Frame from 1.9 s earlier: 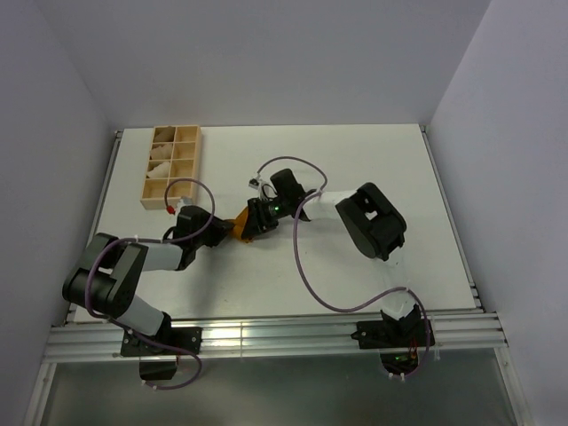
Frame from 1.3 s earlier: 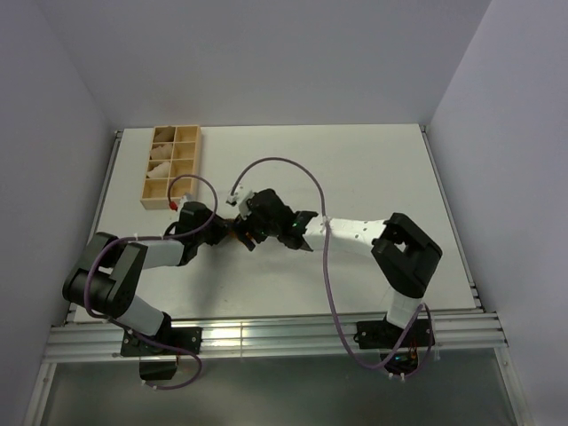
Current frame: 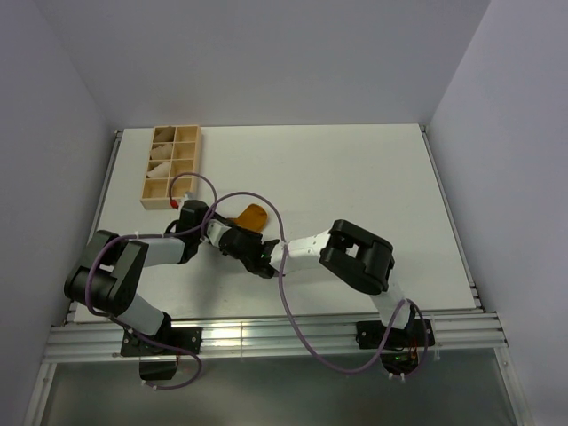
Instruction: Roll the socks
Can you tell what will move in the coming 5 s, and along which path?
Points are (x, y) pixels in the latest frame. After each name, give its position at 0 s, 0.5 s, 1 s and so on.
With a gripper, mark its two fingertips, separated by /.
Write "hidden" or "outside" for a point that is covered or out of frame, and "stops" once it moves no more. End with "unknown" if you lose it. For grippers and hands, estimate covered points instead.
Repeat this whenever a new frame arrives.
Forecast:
orange socks: (248, 220) (244, 218) (232, 218) (221, 222) (219, 224) (222, 224) (235, 218) (247, 215) stops
robot's left gripper: (231, 228)/(234, 224) (226, 231)/(235, 218) (216, 237)/(227, 221) (209, 243)/(218, 227) (207, 238)/(215, 225) (212, 233)/(215, 228) (225, 224)/(228, 220) (236, 225)/(239, 221) (238, 227)/(242, 223) (239, 227)/(242, 223) (230, 232)/(240, 218)
robot's right gripper: (244, 240)/(247, 232) (242, 240)/(244, 236) (238, 237)/(240, 235) (230, 237)/(231, 235) (231, 243)/(232, 242) (231, 244)/(232, 242) (251, 243)/(263, 229) (237, 241)/(250, 220) (241, 243)/(249, 226) (245, 235)/(248, 229) (242, 233)/(246, 227)

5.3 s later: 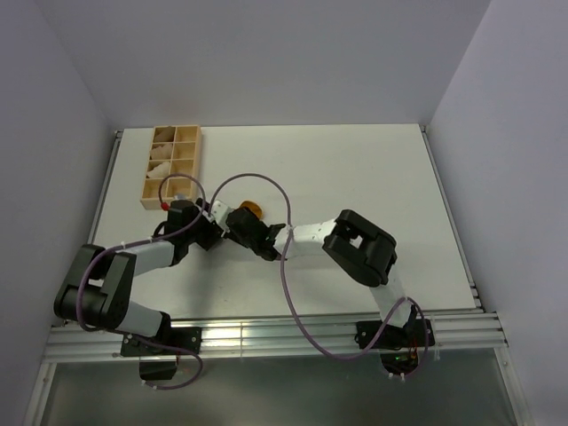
orange socks: (244, 216) (236, 223) (233, 227) (235, 229) (237, 228) (237, 226) (240, 223) (243, 220) (243, 221) (242, 222) (232, 224)
robot's left gripper: (221, 234)/(232, 217) (212, 242)/(222, 225) (217, 238)/(225, 225) (222, 237)/(229, 227) (227, 231)/(230, 227) (229, 229)/(233, 225) (231, 228)/(234, 224) (232, 228)/(236, 224) (232, 228)/(235, 224) (230, 230)/(235, 223) (215, 231)/(226, 214)
robot's right gripper: (240, 232)/(243, 226) (237, 231)/(240, 226) (234, 238)/(237, 236) (234, 239)/(236, 238) (235, 237)/(239, 236) (241, 230)/(257, 217) (234, 241)/(247, 219) (239, 245)/(249, 224) (240, 238)/(247, 225) (244, 233)/(244, 233) (231, 238)/(233, 235)

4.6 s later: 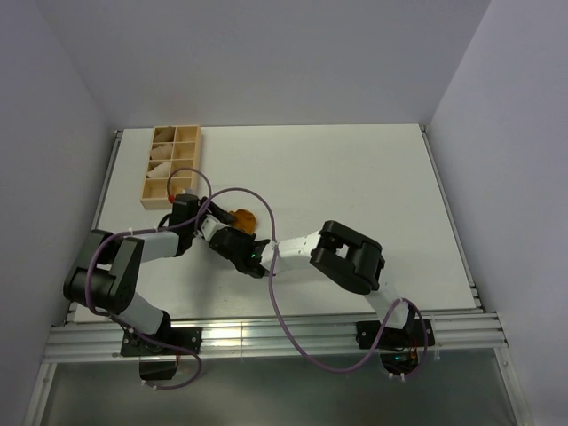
orange socks: (241, 222) (230, 224) (225, 225) (220, 225) (226, 231) (232, 238) (232, 237) (230, 236) (231, 233) stops
robot's left gripper: (227, 230)/(236, 219) (211, 233)/(223, 215) (202, 237)/(214, 217) (193, 243)/(205, 223) (201, 244)/(212, 229) (212, 244)/(223, 231) (217, 243)/(229, 230) (220, 238)/(230, 226) (223, 232)/(229, 225) (227, 230)/(231, 224) (228, 229)/(232, 224)
robot's right gripper: (241, 233)/(242, 232) (231, 236)/(233, 234) (230, 237)/(231, 234) (228, 236)/(229, 234) (232, 237)/(233, 236) (234, 243)/(235, 244) (233, 241)/(235, 243) (231, 238)/(232, 240) (231, 238)/(233, 240) (234, 231)/(246, 233) (237, 237)/(252, 225)

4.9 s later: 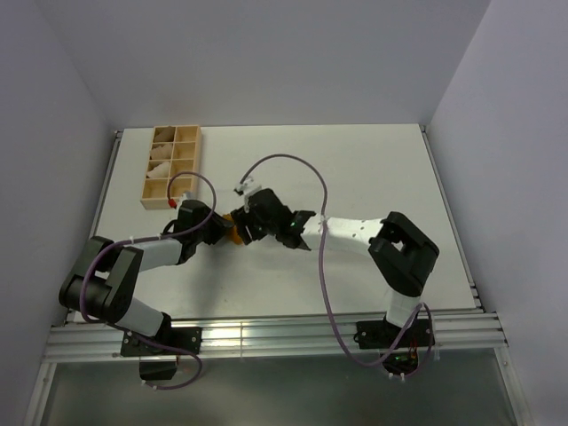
robot's left gripper: (228, 229)/(232, 224) (228, 230)/(233, 224) (228, 230)/(233, 225) (229, 230)/(233, 225) (226, 233)/(235, 223) (222, 236)/(234, 220) (213, 237)/(223, 221) (217, 233)/(228, 218) (219, 231)/(229, 217) (222, 228)/(232, 214) (226, 223)/(233, 214)
robot's right gripper: (239, 231)/(254, 221) (231, 243)/(245, 227) (233, 243)/(243, 230) (233, 243)/(242, 232) (237, 237)/(237, 237) (234, 234)/(234, 234) stops

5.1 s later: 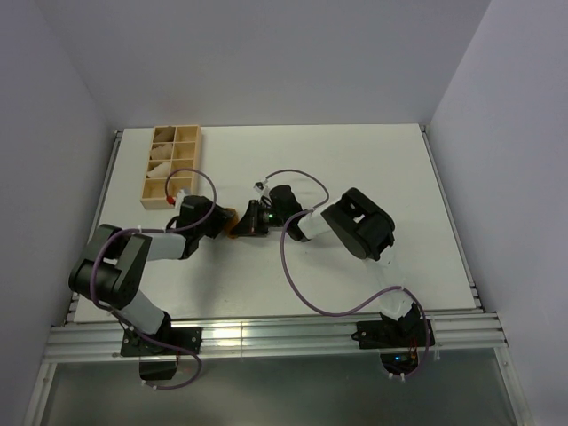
orange socks: (230, 223) (233, 221) (234, 221) (219, 213) (193, 185) (185, 185) stops
robot's left gripper: (226, 223)/(233, 214) (231, 220)/(236, 214) (228, 220)/(235, 215) (214, 210)/(221, 204) (185, 180)/(191, 173) (180, 180)/(185, 174) (174, 187)/(179, 180) (174, 187)/(179, 180) (177, 184)/(183, 178) (178, 186)/(184, 180) (180, 188)/(186, 183)
robot's right gripper: (232, 234)/(232, 234) (233, 233)/(238, 235) (254, 234)/(270, 232) (275, 226)/(292, 222) (279, 231)/(295, 226) (278, 232)/(293, 228) (278, 234)/(293, 229) (277, 235)/(291, 230) stops

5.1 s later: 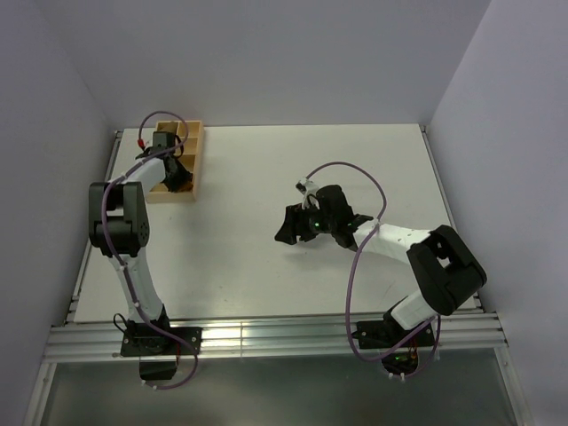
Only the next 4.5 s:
robot's left gripper: (180, 189)/(187, 184) (181, 190)/(188, 186) (179, 190)/(193, 182) (178, 192)/(192, 183) (177, 195)/(187, 188) (177, 191)/(184, 186) (182, 197)/(185, 196) (184, 196)/(188, 192) (164, 172)/(184, 157) (89, 165)/(122, 144)
robot's right gripper: (276, 237)/(289, 232) (276, 237)/(289, 232) (276, 237)/(289, 232) (276, 237)/(289, 232) (276, 237)/(289, 233) (276, 238)/(288, 233) (276, 238)/(288, 233) (276, 238)/(288, 234) (279, 237)/(293, 232) (333, 179)/(358, 175)

